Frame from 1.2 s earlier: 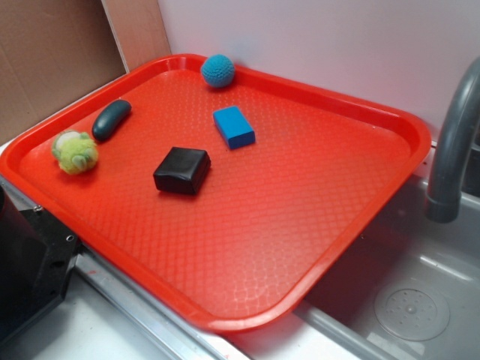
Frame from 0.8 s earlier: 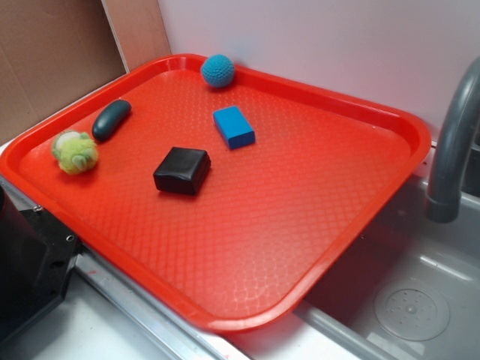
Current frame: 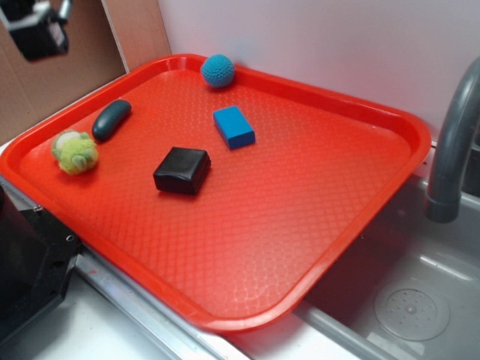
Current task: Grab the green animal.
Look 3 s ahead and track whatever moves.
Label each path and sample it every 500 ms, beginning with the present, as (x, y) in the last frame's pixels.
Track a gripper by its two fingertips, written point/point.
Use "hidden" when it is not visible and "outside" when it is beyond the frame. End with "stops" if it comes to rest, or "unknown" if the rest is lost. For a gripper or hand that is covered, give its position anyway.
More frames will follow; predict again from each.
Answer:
green plush animal: (75, 152) (75, 152) (76, 151) (81, 148) (83, 139) (91, 95) (87, 29)
robot's right gripper: outside/(49, 55) (3, 132)/(66, 106) (39, 157)/(95, 134) (61, 168)/(111, 148) (77, 160)/(107, 148) (99, 119)/(131, 117) (110, 56)/(139, 58)

